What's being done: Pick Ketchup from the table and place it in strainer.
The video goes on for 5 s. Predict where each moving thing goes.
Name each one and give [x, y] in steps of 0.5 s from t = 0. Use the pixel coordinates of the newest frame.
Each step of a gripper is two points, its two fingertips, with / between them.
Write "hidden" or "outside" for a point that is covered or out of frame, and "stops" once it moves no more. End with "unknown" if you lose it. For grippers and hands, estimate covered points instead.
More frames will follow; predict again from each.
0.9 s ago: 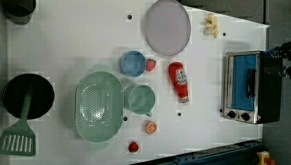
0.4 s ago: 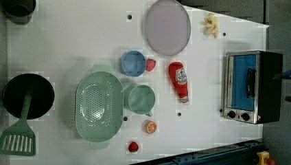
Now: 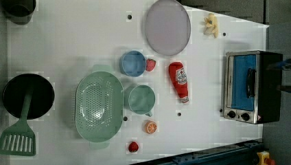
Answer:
red ketchup bottle: [179, 81] [179, 81] [179, 81] [179, 81] [179, 81] [179, 81] [179, 80] [195, 80] [224, 78] [187, 92] [155, 96]
robot gripper: [266, 67]/[269, 87] [219, 74]/[232, 83] [197, 72]/[213, 74] [184, 76]/[198, 76] [173, 83]/[187, 82] [172, 84]/[183, 84] [173, 83]/[183, 83] [189, 83]/[198, 82] [214, 80]/[226, 80] [178, 95]/[190, 95] [152, 99]/[165, 99]

